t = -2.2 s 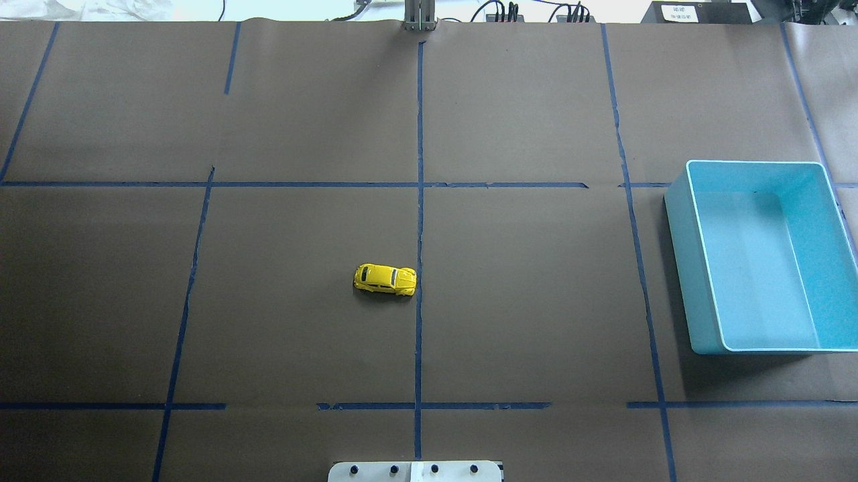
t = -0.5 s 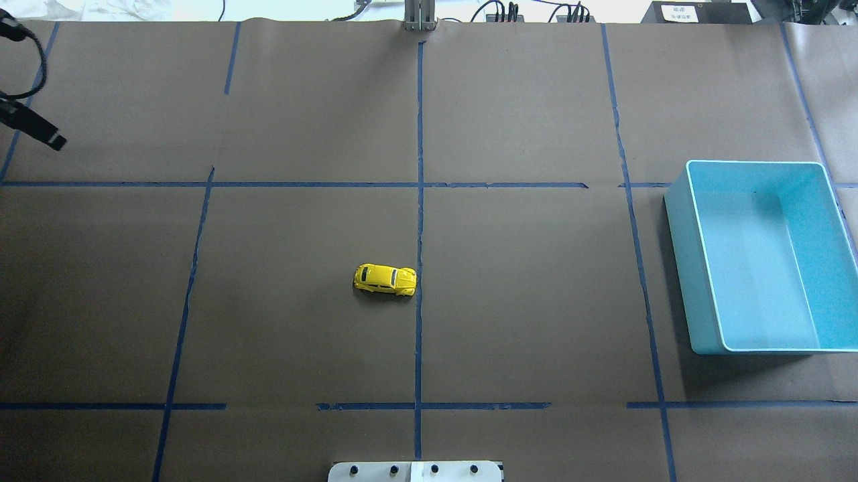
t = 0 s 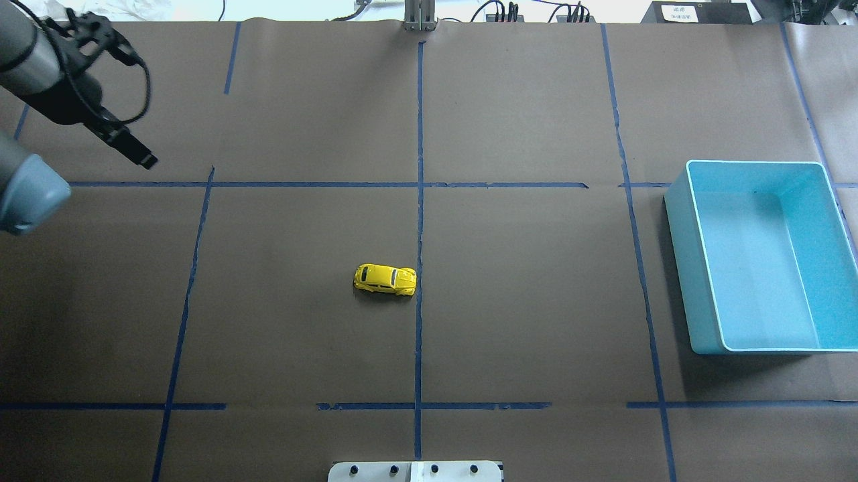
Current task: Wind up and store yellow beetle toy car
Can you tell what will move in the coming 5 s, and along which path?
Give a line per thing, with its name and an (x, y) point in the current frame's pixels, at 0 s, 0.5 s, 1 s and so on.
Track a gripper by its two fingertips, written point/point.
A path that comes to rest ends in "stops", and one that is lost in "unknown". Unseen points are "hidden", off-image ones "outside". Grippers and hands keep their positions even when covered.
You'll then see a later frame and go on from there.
yellow beetle toy car: (385, 280) (385, 280) (385, 280) (385, 280) (385, 280) (385, 280) (385, 280) (385, 279) (384, 270) (383, 251) (392, 249)
robot's left gripper: (169, 153)/(199, 185) (292, 210)/(312, 249) (359, 238)/(373, 283) (372, 237)/(369, 286) (377, 244)/(371, 293) (384, 255)/(379, 303) (384, 255)/(380, 302) (385, 268)/(383, 291) (381, 256)/(379, 279) (384, 243)/(382, 266) (395, 241)/(393, 264)

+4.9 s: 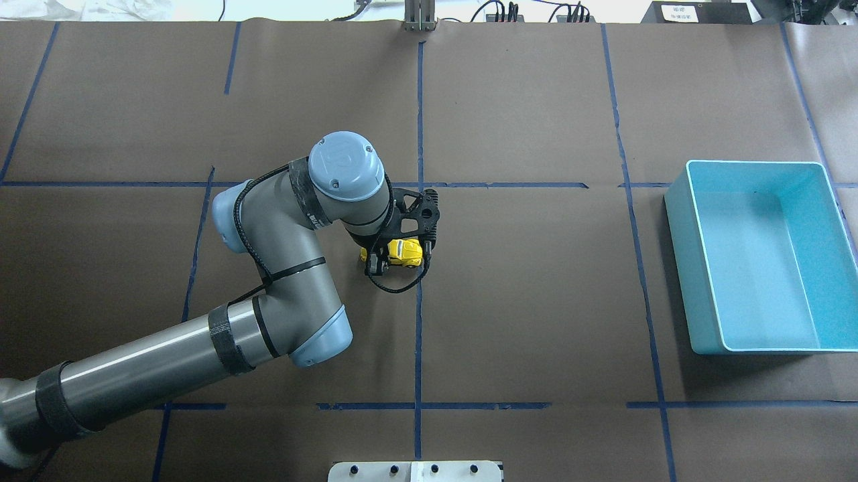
yellow beetle toy car: (391, 250) (393, 245) (397, 250) (395, 256) (393, 259) (392, 260) (391, 261) (391, 263) (386, 264) (376, 264) (369, 265)
robot's left gripper: (394, 242)/(391, 265) (394, 236)/(392, 259) (398, 243)/(396, 266) (392, 248)/(390, 271) (392, 250)/(389, 273) (392, 250)/(389, 273) (391, 252)/(388, 275) (391, 253)/(388, 276) (387, 254)/(384, 276) (375, 255)/(373, 278) (368, 256)/(365, 279)

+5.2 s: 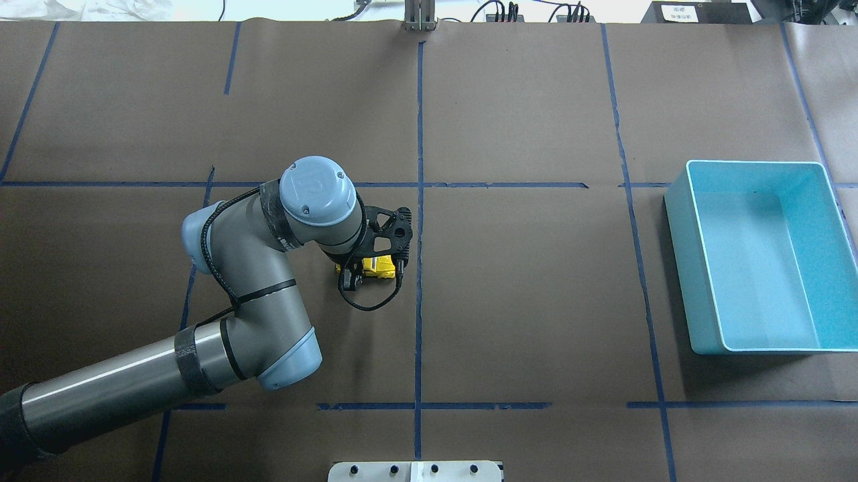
yellow beetle toy car: (366, 265) (362, 266) (356, 267) (350, 268) (346, 268) (341, 269) (337, 270) (331, 271) (333, 271) (375, 273) (451, 280)
robot's left gripper: (366, 256)/(363, 279) (361, 257)/(358, 279) (358, 257)/(355, 279) (352, 258)/(349, 280) (349, 258)/(346, 281) (345, 260)/(342, 283) (342, 260)/(339, 283) (335, 262)/(332, 285) (333, 256)/(328, 292) (333, 247)/(326, 295) (331, 244)/(325, 292)

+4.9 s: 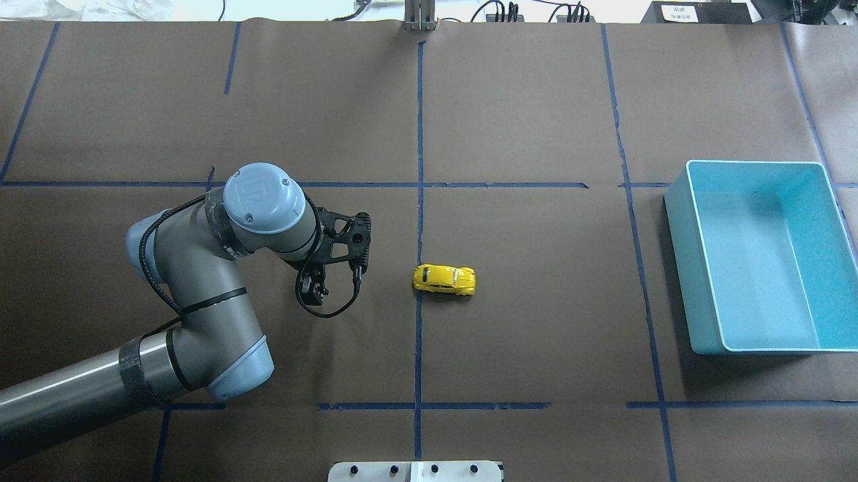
yellow beetle toy car: (444, 280) (526, 287) (564, 291) stops
robot's left gripper: (332, 245)/(326, 293) (330, 242)/(324, 290) (310, 222)/(304, 272) (242, 165)/(242, 215) (130, 114)/(142, 160) (24, 106)/(50, 141) outside outside outside stops
robot's right gripper: outside outside outside outside outside outside (732, 201)/(751, 147) (665, 254)/(664, 200) (634, 299)/(628, 247) (624, 314)/(617, 264) (608, 309)/(601, 259)

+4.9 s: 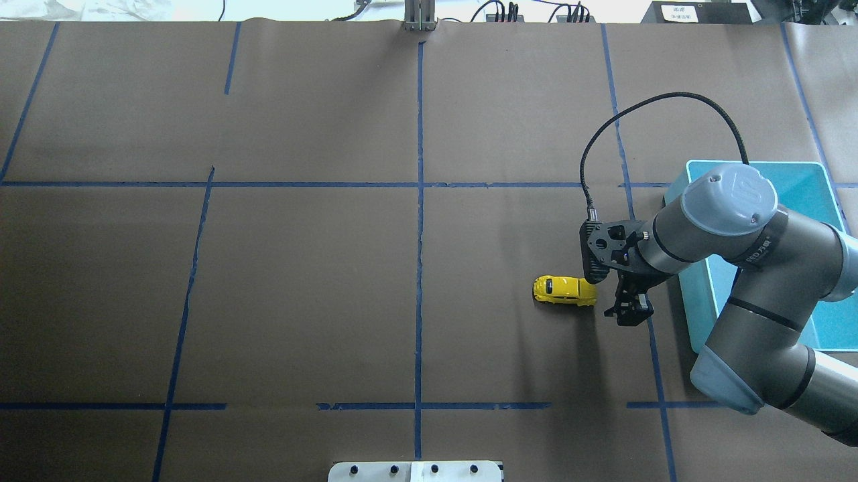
yellow beetle toy car: (564, 291) (564, 291) (562, 281) (560, 293) (560, 293) (558, 295) (554, 295) (575, 278) (652, 260) (775, 252) (811, 244)
robot's right gripper: (615, 313)/(608, 263) (587, 297)/(583, 249) (579, 301)/(575, 253) (587, 309)/(583, 260) (579, 325)/(575, 276) (573, 327)/(569, 286) (563, 311)/(562, 287) (594, 290)/(594, 264) (708, 271)/(707, 242) (832, 264)/(826, 235) (835, 256)/(830, 230)

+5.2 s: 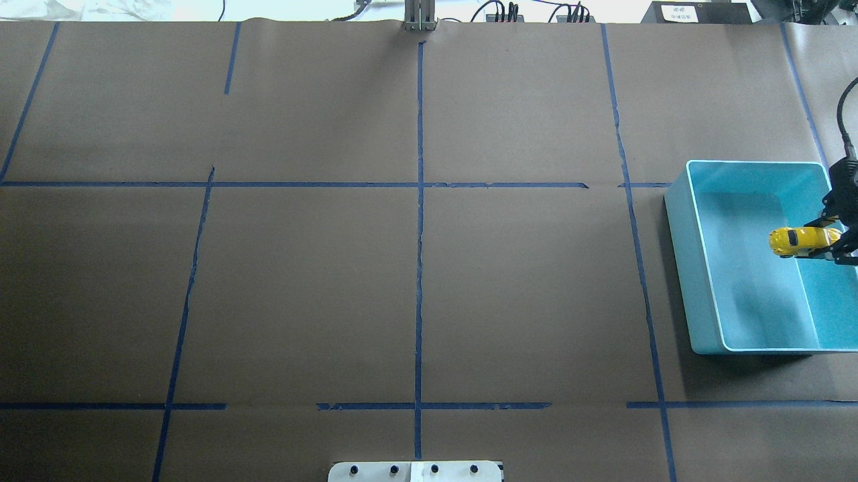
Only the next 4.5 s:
yellow beetle toy car: (804, 241) (772, 250) (739, 258) (736, 258) stops
robot's right gripper: (815, 259)/(810, 235) (778, 272)/(773, 248) (759, 272)/(754, 249) (758, 277)/(750, 241) (767, 273)/(757, 224) (838, 224)/(841, 174) outside outside outside outside

